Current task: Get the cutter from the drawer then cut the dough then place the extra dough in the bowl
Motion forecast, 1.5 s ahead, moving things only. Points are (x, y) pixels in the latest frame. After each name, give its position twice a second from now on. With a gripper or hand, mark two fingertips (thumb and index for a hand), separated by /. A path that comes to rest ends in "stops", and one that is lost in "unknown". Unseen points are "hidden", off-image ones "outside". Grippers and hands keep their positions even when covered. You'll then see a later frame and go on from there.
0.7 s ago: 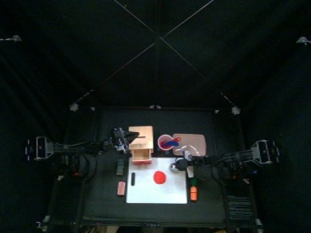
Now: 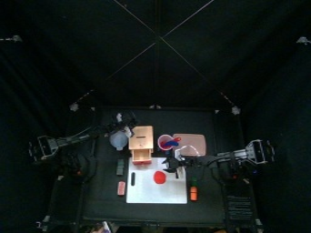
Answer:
left gripper: (133, 131)/(136, 123) (139, 130)/(144, 124) (141, 131)/(146, 125) (141, 130)/(146, 125)
right gripper: (162, 162)/(163, 170) (150, 164)/(150, 172) (140, 166)/(141, 173) (135, 162)/(136, 168)
human hand: (98, 231)/(104, 228) (103, 230)/(111, 220) (104, 229)/(113, 218) (106, 228)/(114, 218)

